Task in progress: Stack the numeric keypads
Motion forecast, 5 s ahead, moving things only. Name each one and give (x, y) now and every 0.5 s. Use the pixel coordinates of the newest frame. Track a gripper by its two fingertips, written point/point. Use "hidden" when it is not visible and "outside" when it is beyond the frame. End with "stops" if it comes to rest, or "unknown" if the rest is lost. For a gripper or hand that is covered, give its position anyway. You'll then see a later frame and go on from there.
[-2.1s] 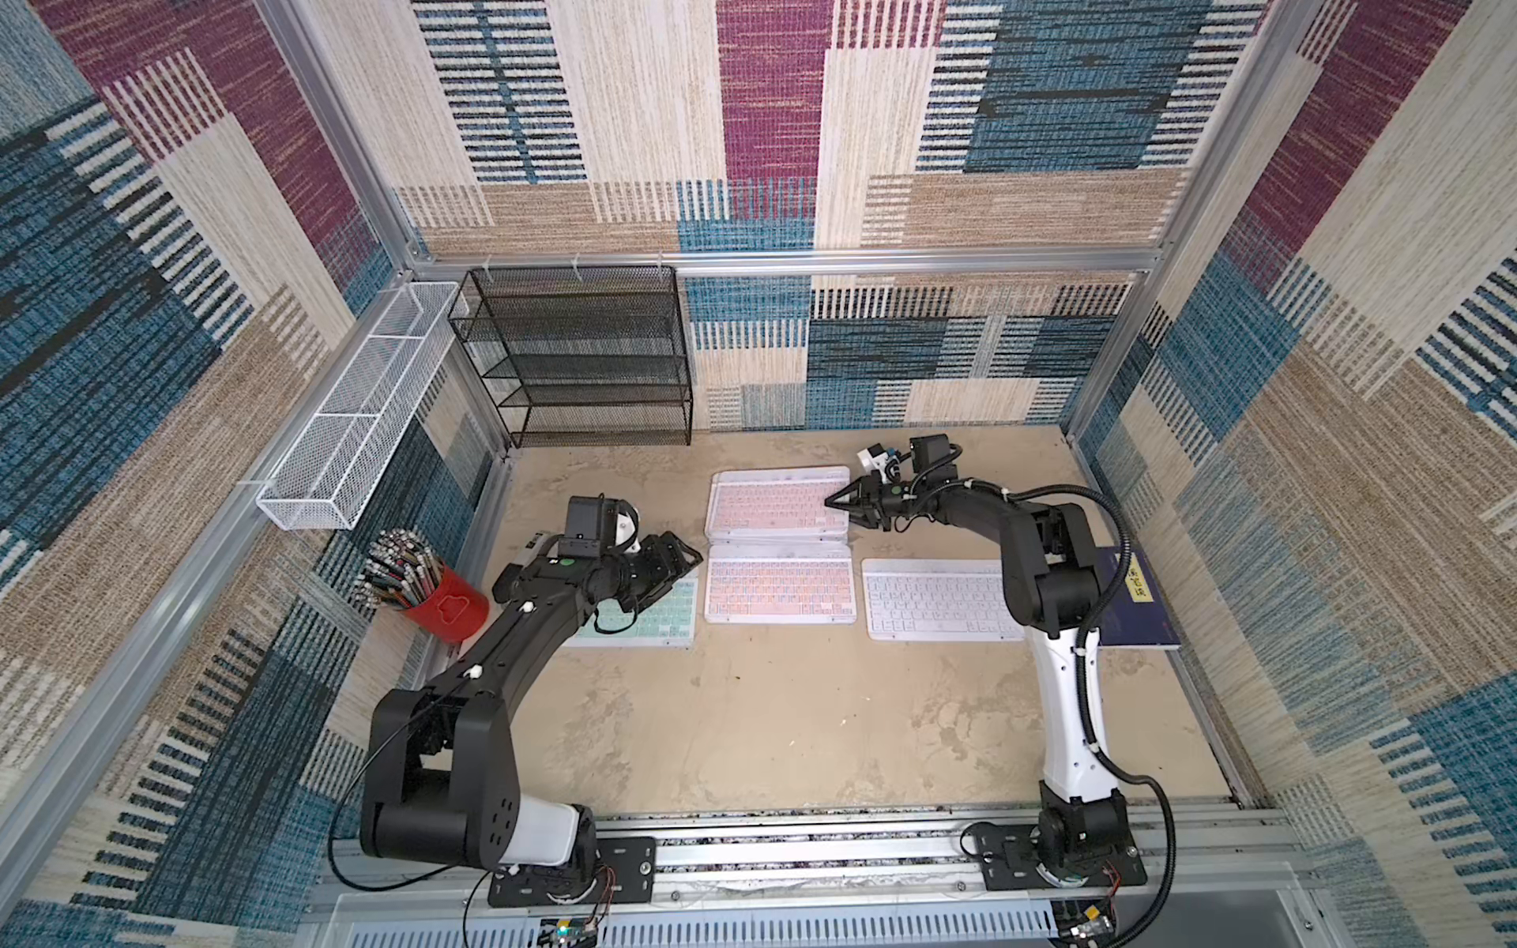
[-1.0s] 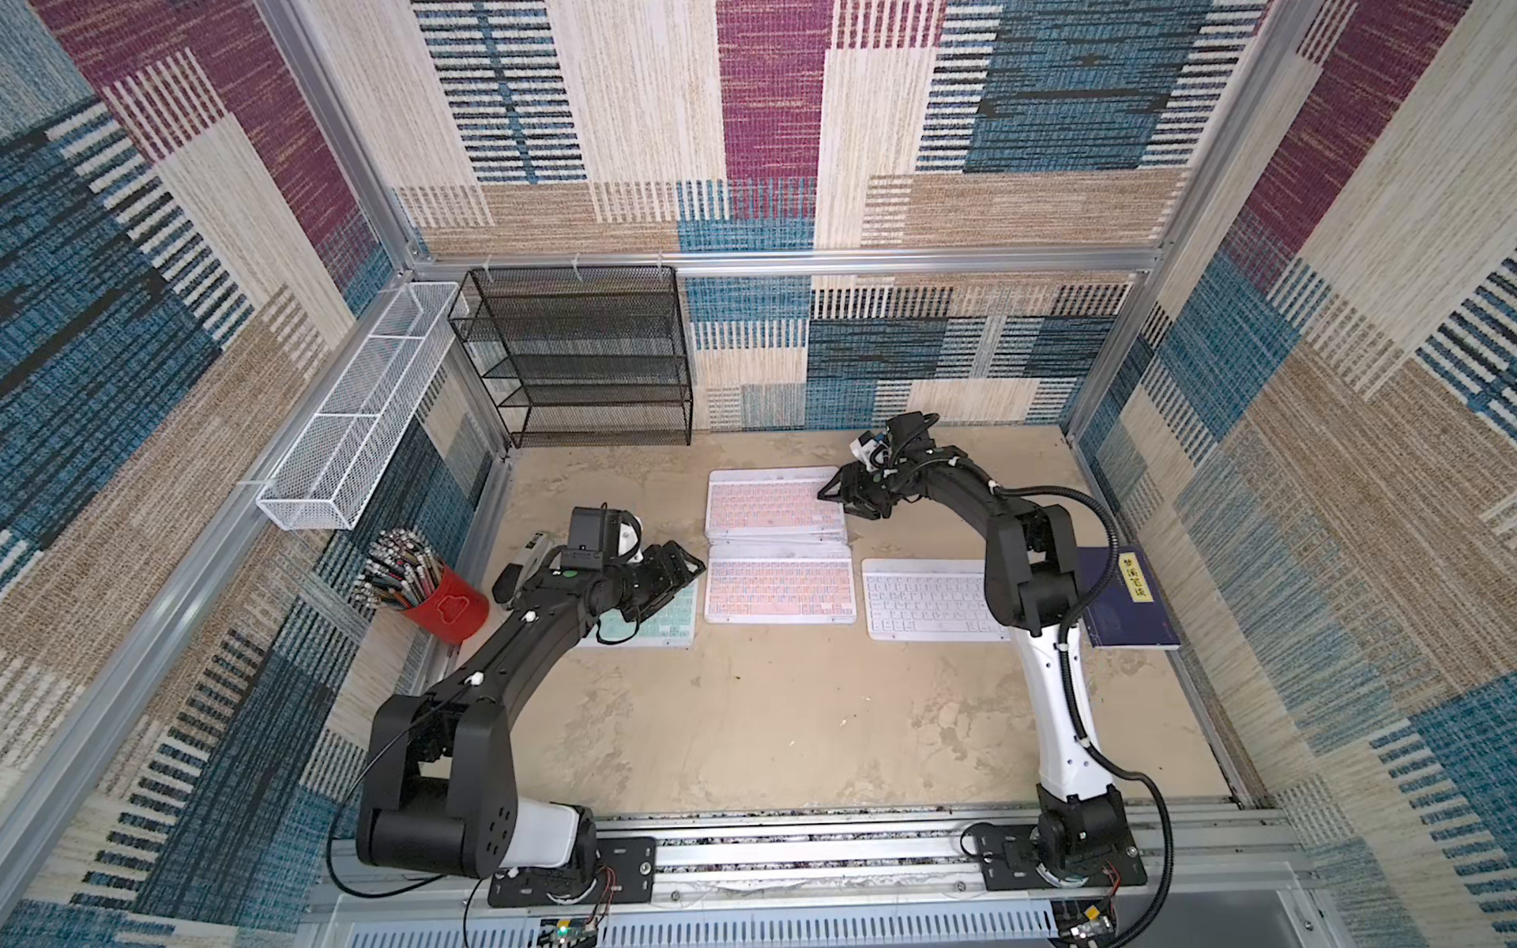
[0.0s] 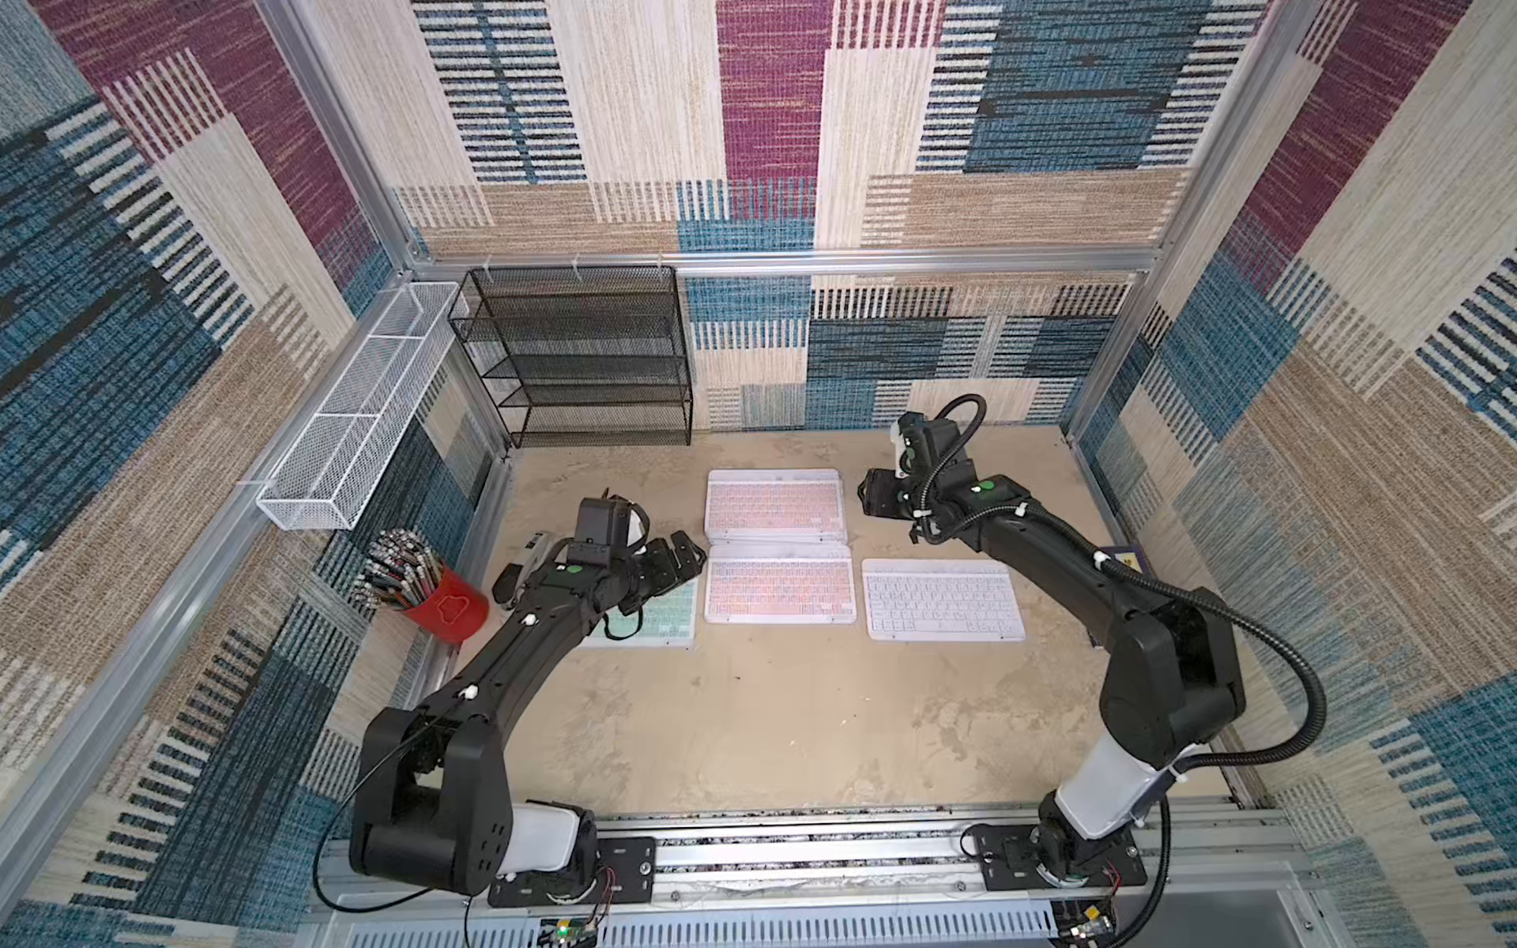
left gripper: (706, 559)/(699, 547) (720, 554)/(713, 540) (737, 571)/(732, 557) (745, 571)/(741, 557) (752, 572)/(748, 558) stops
right gripper: (860, 486)/(863, 505) (836, 526)/(835, 547) (822, 555)/(820, 576) (819, 564)/(817, 585) (816, 564)/(814, 585) (819, 564)/(816, 585) (820, 562)/(818, 583) (820, 558)/(818, 579) (820, 557)/(821, 574) stops

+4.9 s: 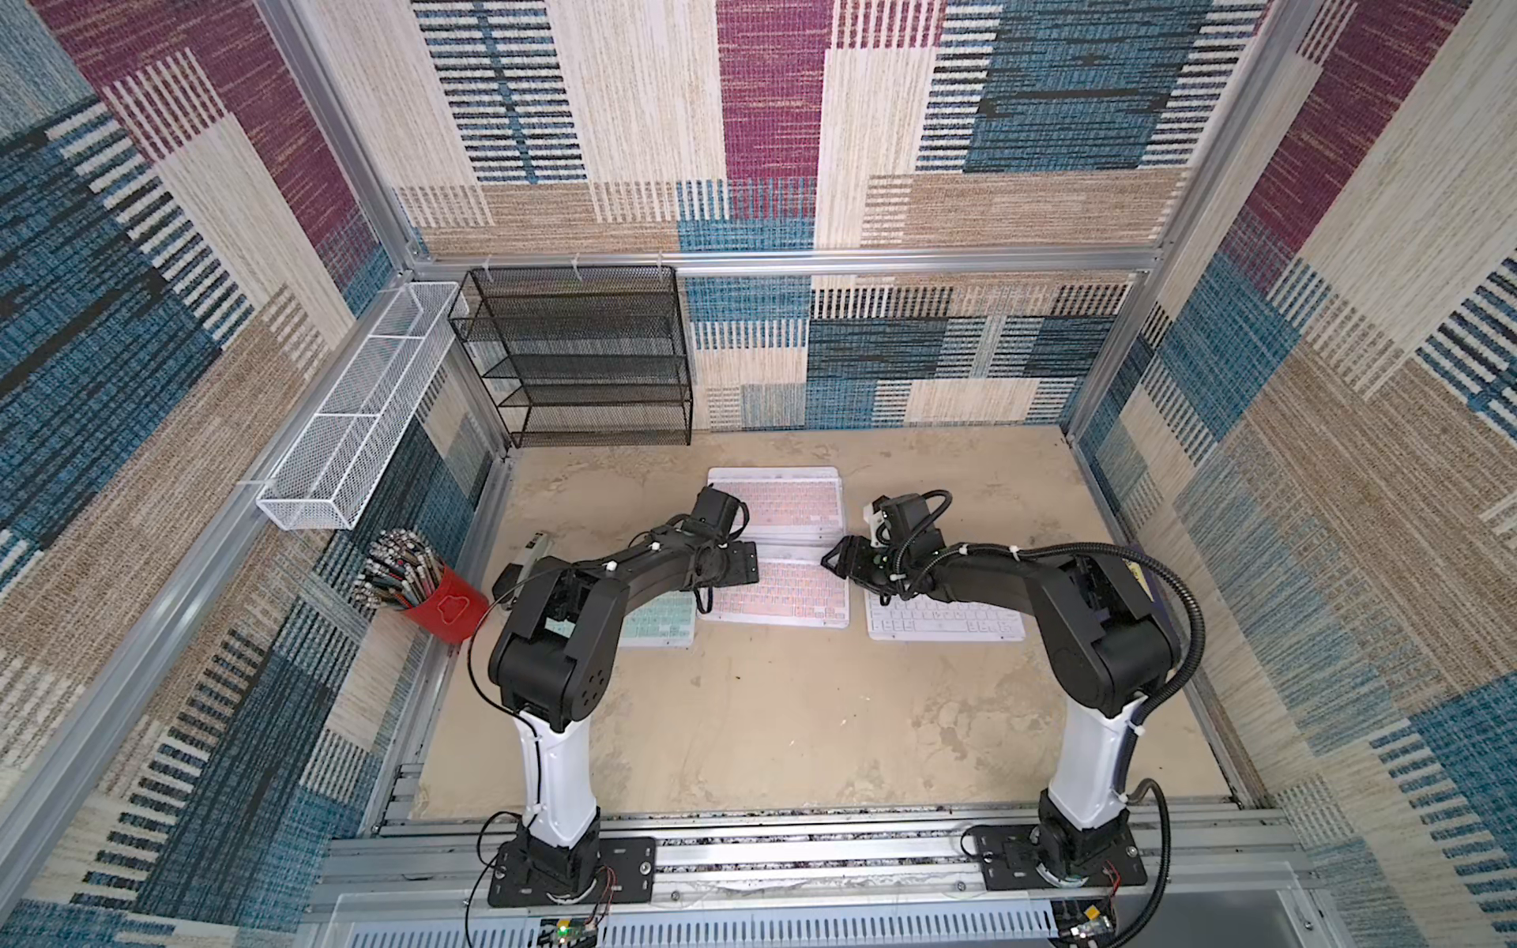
pink keyboard: (777, 585) (777, 592) (786, 600) (789, 601) (787, 600) (785, 595) (785, 591) (785, 586) (783, 591) (797, 593) (814, 586)
right gripper: (820, 559)/(827, 569) (822, 566)/(827, 575) (834, 576)/(839, 587) (840, 597)/(843, 609) (836, 615)/(838, 627) (833, 601)/(836, 613) (830, 588)/(834, 600) (827, 574)/(832, 586) (822, 590)/(826, 600) (822, 594)/(825, 604) (832, 583)/(835, 593)

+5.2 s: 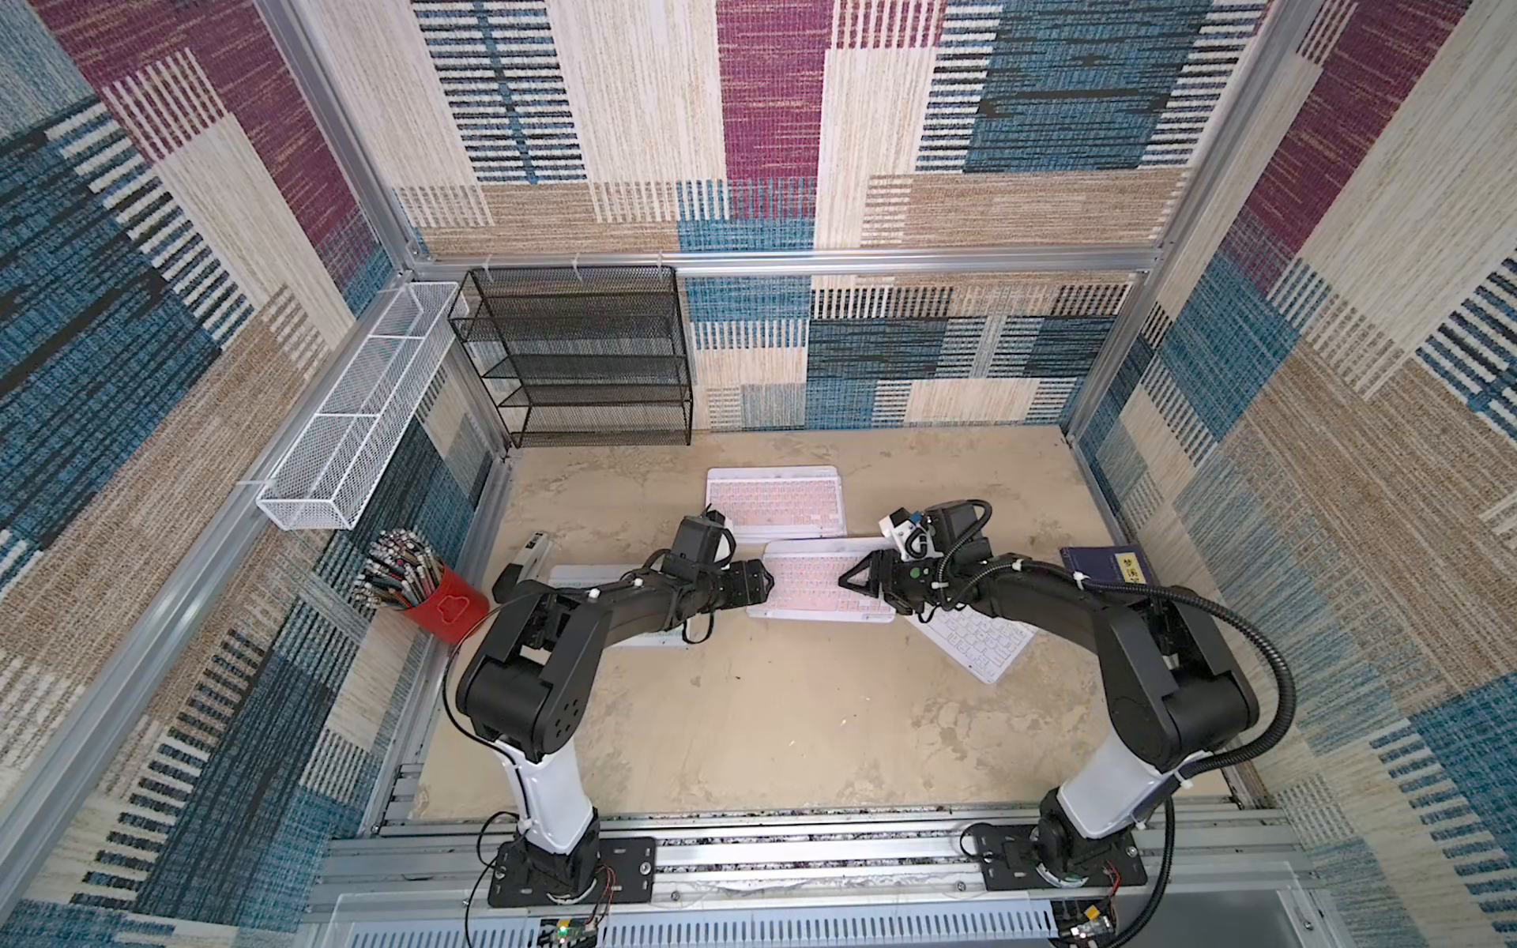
pink keyboard: (823, 581) (816, 579) (810, 578) (799, 546) (780, 493) (771, 477) (775, 486) stops
left gripper: (773, 588)/(773, 576) (774, 586)/(774, 575) (773, 591)/(772, 579) (749, 587)/(746, 575) (724, 576)/(721, 565) (722, 588)/(719, 576) stops
right gripper: (839, 576)/(841, 585) (846, 579)/(848, 588) (849, 580)/(851, 589) (837, 548)/(840, 555) (820, 492)/(822, 499) (809, 474)/(812, 481) (813, 481)/(816, 488) (815, 485)/(818, 492) stops

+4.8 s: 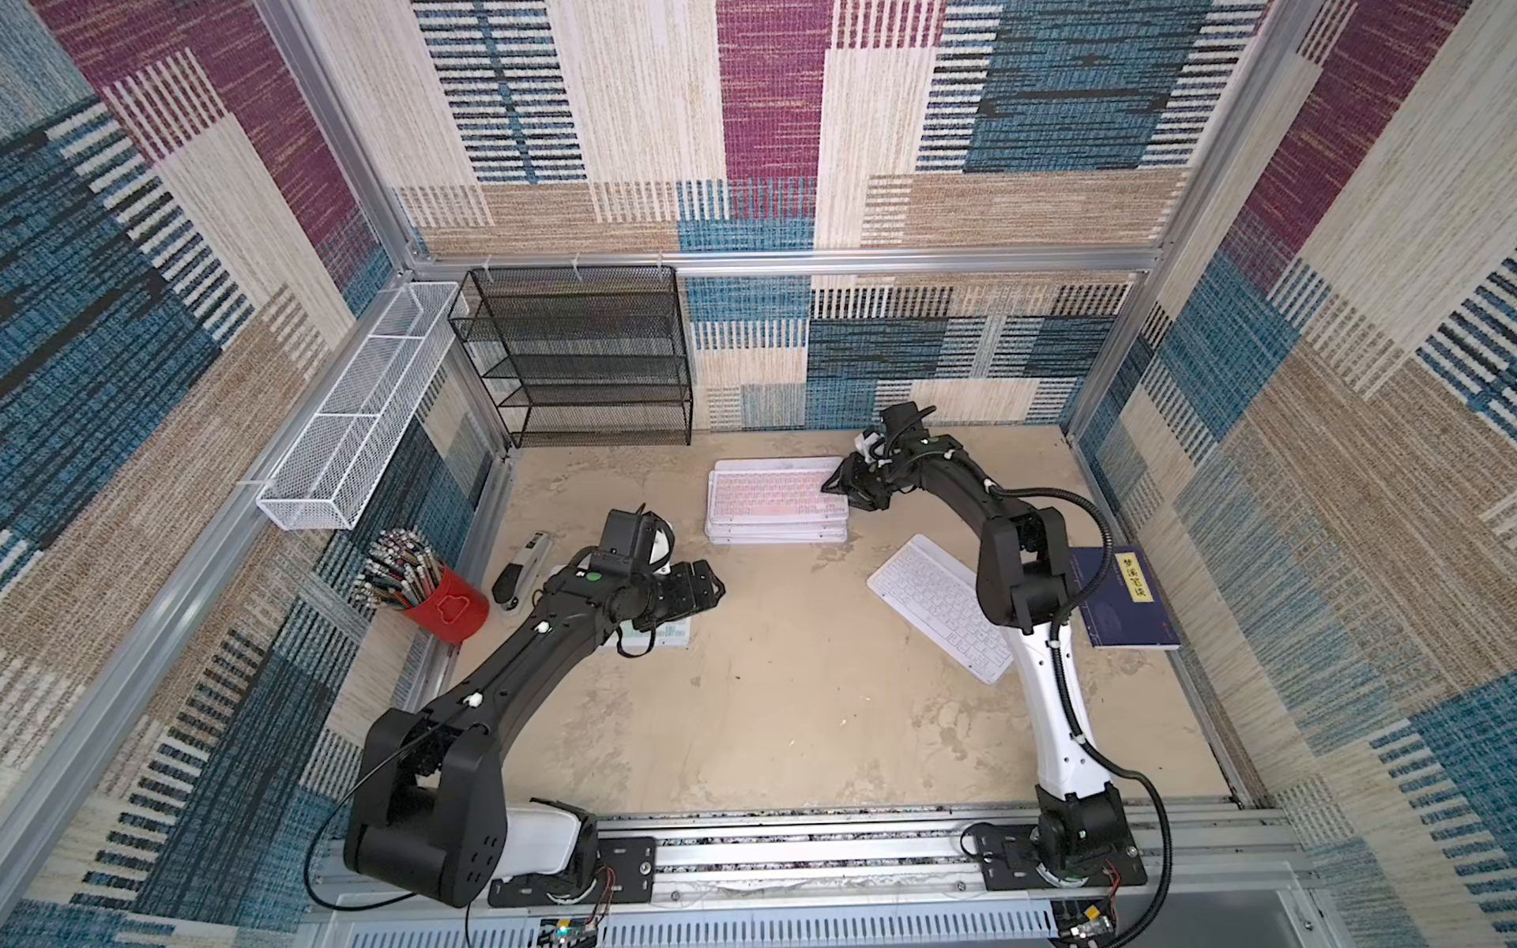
left gripper: (725, 592)/(723, 581) (723, 595)/(721, 583) (722, 596)/(720, 584) (721, 599)/(718, 587) (732, 602)/(729, 589) (759, 606)/(755, 592) (774, 611)/(771, 600) (788, 610)/(786, 598) (820, 608)/(818, 595) (852, 605)/(850, 591) (860, 608)/(857, 593)
right gripper: (820, 486)/(825, 493) (827, 493)/(832, 500) (840, 492)/(844, 500) (840, 496)/(845, 503) (853, 491)/(858, 500) (894, 494)/(898, 506) (914, 525)/(917, 537) (927, 544)/(931, 556) (959, 553)/(960, 566) (990, 563)/(989, 577) (980, 577)/(981, 591)

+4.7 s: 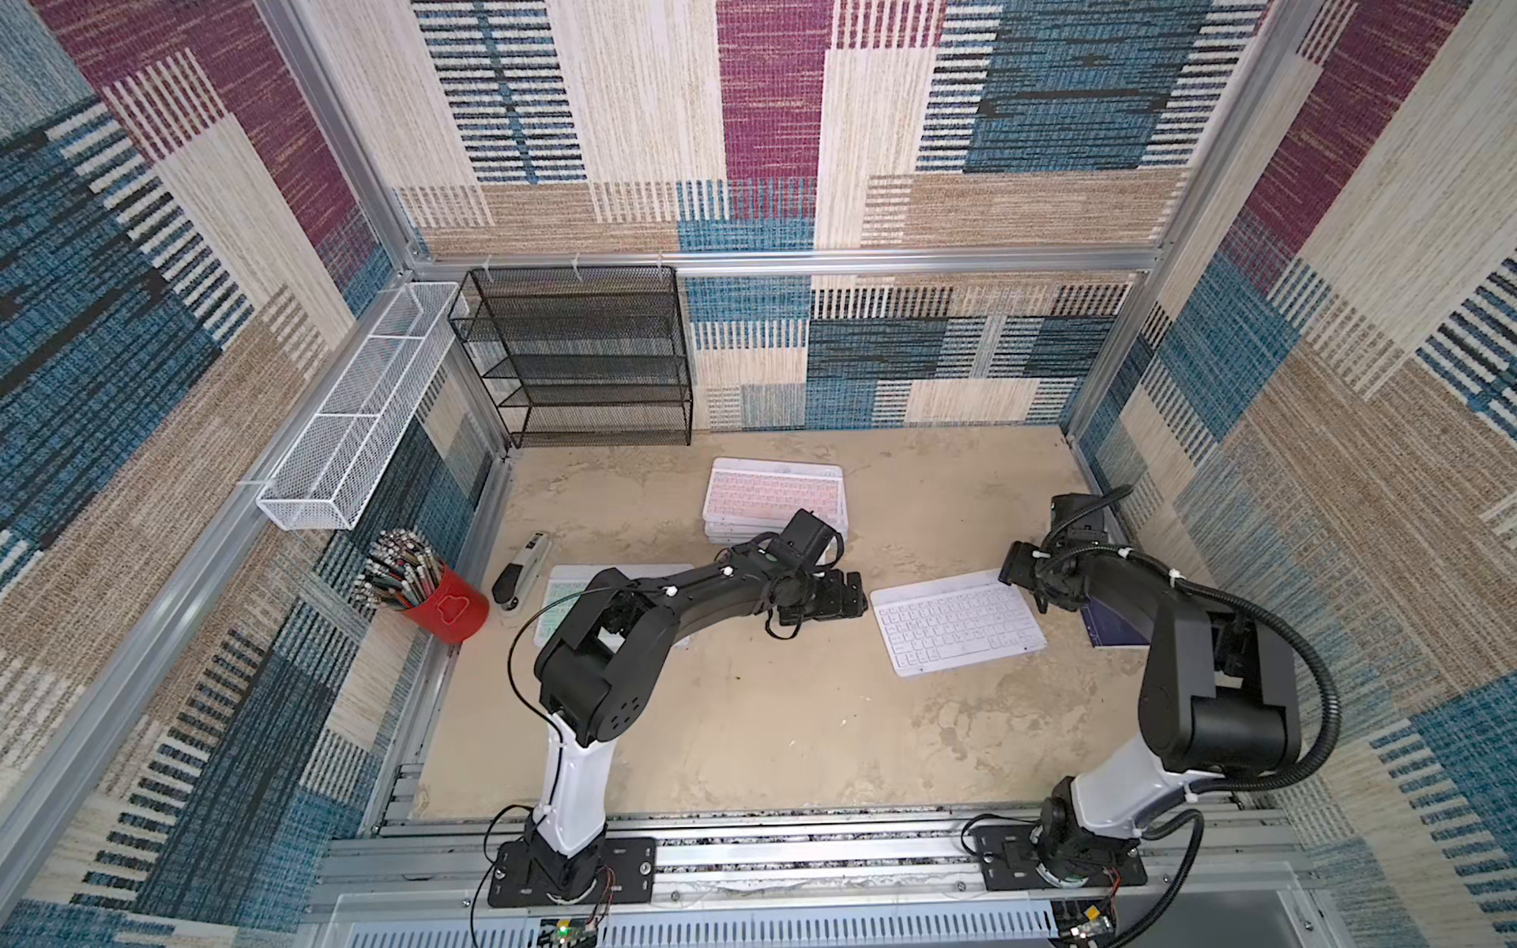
white keyboard: (958, 621) (922, 626) (892, 630) (884, 630) (884, 630) (884, 630) (883, 630) (879, 628) (875, 633) (865, 621) (859, 611)
left gripper: (865, 604)/(863, 590) (856, 611)/(854, 595) (842, 616)/(841, 599) (820, 615)/(823, 596) (842, 618)/(847, 599) (848, 622)/(850, 604) (852, 622)/(854, 603) (853, 619)/(856, 602) (846, 614)/(846, 595) (839, 607)/(839, 588) (833, 605)/(833, 586)
right gripper: (1003, 566)/(1000, 581) (964, 585)/(967, 598) (940, 603)/(945, 616) (961, 619)/(958, 634) (951, 623)/(949, 640) (943, 616)/(940, 630) (928, 614)/(932, 626) (927, 609)/(932, 619) (929, 616)/(934, 626) (927, 604)/(932, 614) (927, 594)/(930, 604)

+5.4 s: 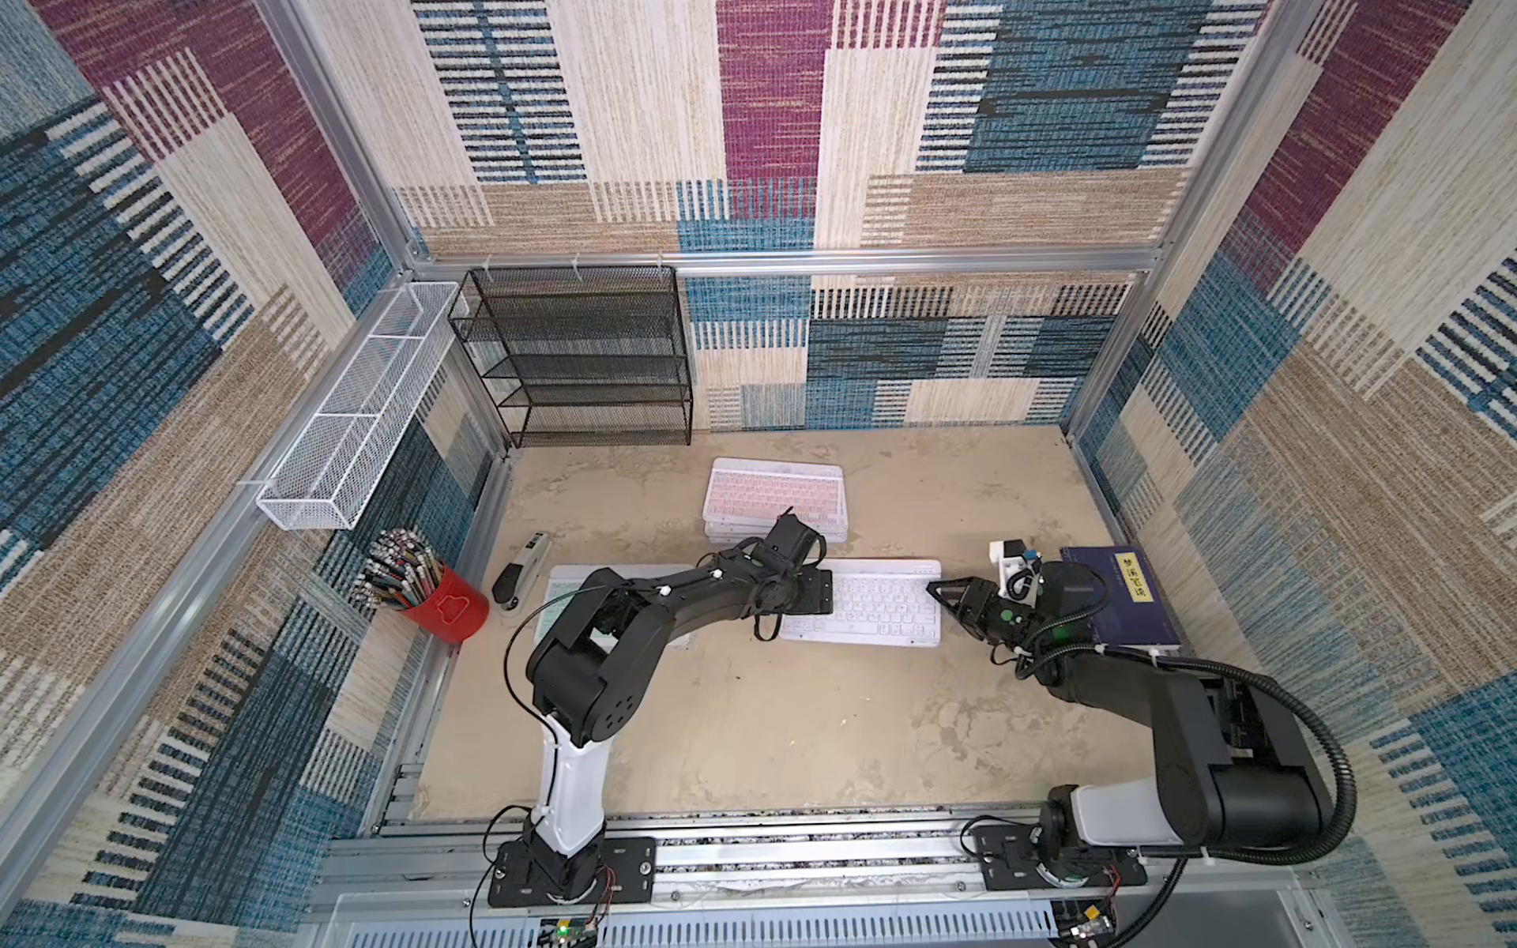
white keyboard: (860, 602) (866, 583) (872, 564) (834, 512) (792, 469) (773, 471) (773, 480) (773, 487) stops
left gripper: (832, 602)/(832, 585) (820, 593)/(819, 579) (807, 584)/(805, 572) (771, 559)/(765, 547) (738, 538)/(730, 526) (729, 541)/(722, 529) (728, 548)/(721, 536) (728, 553)/(721, 542) (728, 556)/(721, 546) (721, 557)/(714, 546) (713, 557)/(706, 545)
right gripper: (927, 583)/(929, 592) (918, 574)/(920, 583) (909, 565)/(911, 573) (869, 514)/(872, 521) (827, 470)/(830, 477) (804, 471)/(806, 478) (802, 480)/(805, 487) (805, 484)/(807, 491) (813, 483)/(815, 490) (830, 487)/(833, 495) (844, 488)/(849, 498)

